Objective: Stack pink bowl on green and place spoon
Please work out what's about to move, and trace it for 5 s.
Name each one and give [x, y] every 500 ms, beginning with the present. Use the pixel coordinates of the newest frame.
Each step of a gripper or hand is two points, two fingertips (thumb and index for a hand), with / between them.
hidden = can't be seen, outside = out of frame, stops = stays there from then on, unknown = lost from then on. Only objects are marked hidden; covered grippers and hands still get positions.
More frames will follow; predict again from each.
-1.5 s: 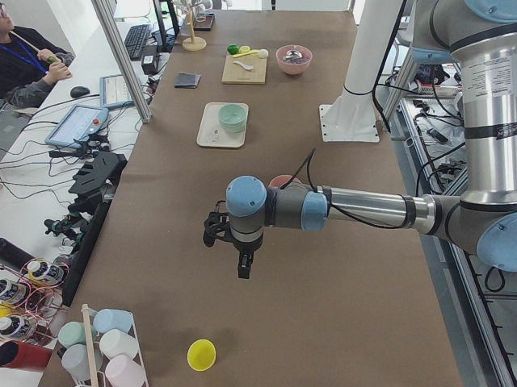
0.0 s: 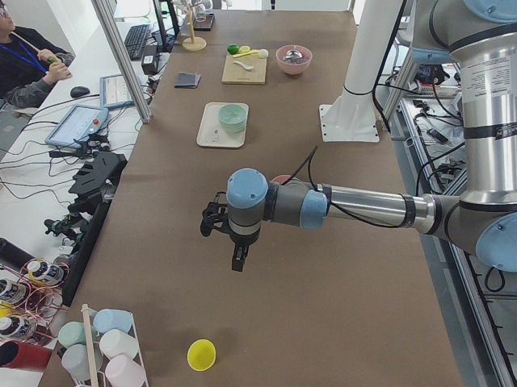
robot's left gripper: [239, 265]/[246, 237] [236, 250]/[245, 223] [213, 232]/[227, 208] [204, 232]/[221, 209] [219, 220]/[233, 198] [246, 214]/[255, 193] [267, 213]/[276, 195] [274, 209]/[280, 198] [276, 206]/[280, 199] [277, 205]/[279, 200] [277, 202]/[278, 201]
robot's right gripper: [273, 11]/[273, 4] [271, 9]/[270, 3] [264, 5]/outside [262, 6]/outside [261, 8]/[260, 3] [260, 17]/[261, 12] [260, 24]/[261, 17] stops

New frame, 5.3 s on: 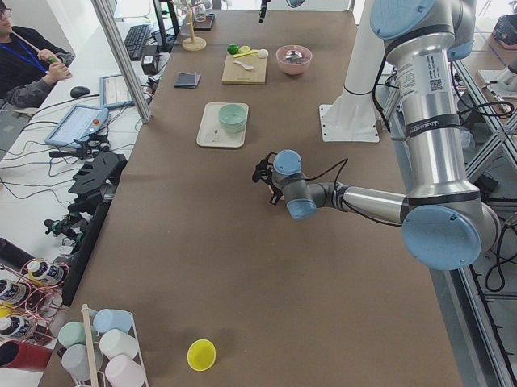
small pink bowl: [283, 186] hidden hidden hidden [227, 103] [229, 106] [230, 109] stops
robot's left gripper: [277, 196]/[277, 195] [259, 177]/[259, 177] [237, 140]/[238, 139] [224, 113]/[224, 112] [221, 112]/[221, 111] [223, 112]/[223, 112] [225, 115]/[225, 115] [228, 118]/[228, 118] [229, 119]/[229, 119] stops
robot's right gripper: [260, 24]/[260, 17] [255, 25]/[256, 18] [250, 27]/[251, 20] stops

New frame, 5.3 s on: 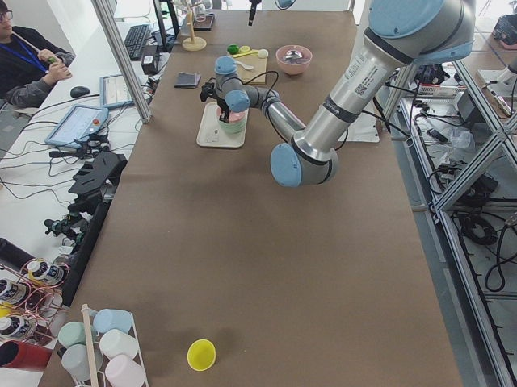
human hand on the left: [63, 64]/[69, 70] [63, 64]/[69, 70] [63, 64]/[69, 70] [63, 64]/[69, 70] [63, 64]/[69, 70] [63, 64]/[69, 70] [62, 63]/[68, 69] [58, 60]/[65, 65] [55, 57]/[62, 61] [35, 44]/[40, 45] [5, 26]/[6, 22]
robot's left gripper: [226, 123]/[226, 122] [223, 123]/[226, 116] [209, 139]/[218, 122] [195, 179]/[211, 162] [202, 265]/[220, 242] [211, 293]/[229, 267] [210, 289]/[228, 263] stops
robot's right gripper: [250, 27]/[251, 20] [249, 27]/[251, 20] [248, 29]/[250, 22] [243, 37]/[246, 31] [241, 44]/[244, 38] [241, 54]/[244, 47] [237, 60]/[244, 53] [239, 66]/[245, 60] [240, 66]/[245, 62] stops

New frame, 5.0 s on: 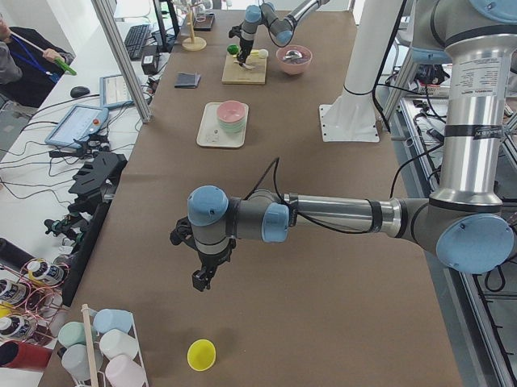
white spoon: [244, 65] [243, 65] [237, 66] [228, 68] [226, 78] [227, 93] [229, 106] stops
human hand on the left: [2, 24]/[4, 20] [5, 14]/[9, 9] [5, 19]/[8, 14] [2, 34]/[3, 29] [2, 40]/[3, 34] [4, 40]/[6, 35] [5, 40]/[7, 36] [2, 41]/[3, 35] [1, 45]/[2, 39] [1, 50]/[3, 45] [0, 50]/[3, 46]
robot's right gripper: [240, 67]/[243, 64] [240, 66]/[241, 66] [232, 65]/[232, 65] [223, 67]/[224, 66] [221, 75]/[222, 75] [217, 94]/[218, 93] [224, 106]/[225, 105] [227, 108]/[228, 108] [221, 107]/[228, 103] [211, 95]/[223, 87] [208, 74]/[216, 64]

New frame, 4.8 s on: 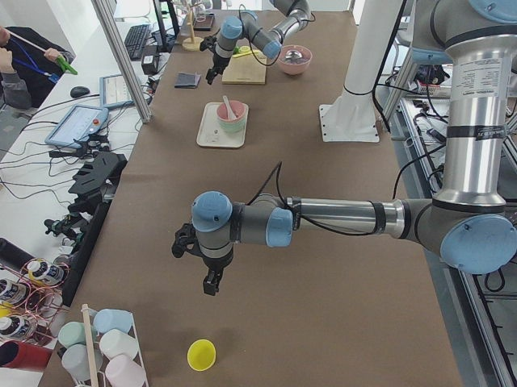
robot's left gripper: [215, 289]/[226, 261] [218, 284]/[225, 255] [216, 280]/[223, 251] [216, 280]/[223, 251] [216, 280]/[223, 251] [214, 280]/[221, 251] [217, 284]/[223, 255] stops
robot's right gripper: [209, 84]/[219, 75] [209, 63]/[214, 53] [223, 30]/[223, 22] [249, 12]/[250, 4] [258, 13]/[259, 7] stops

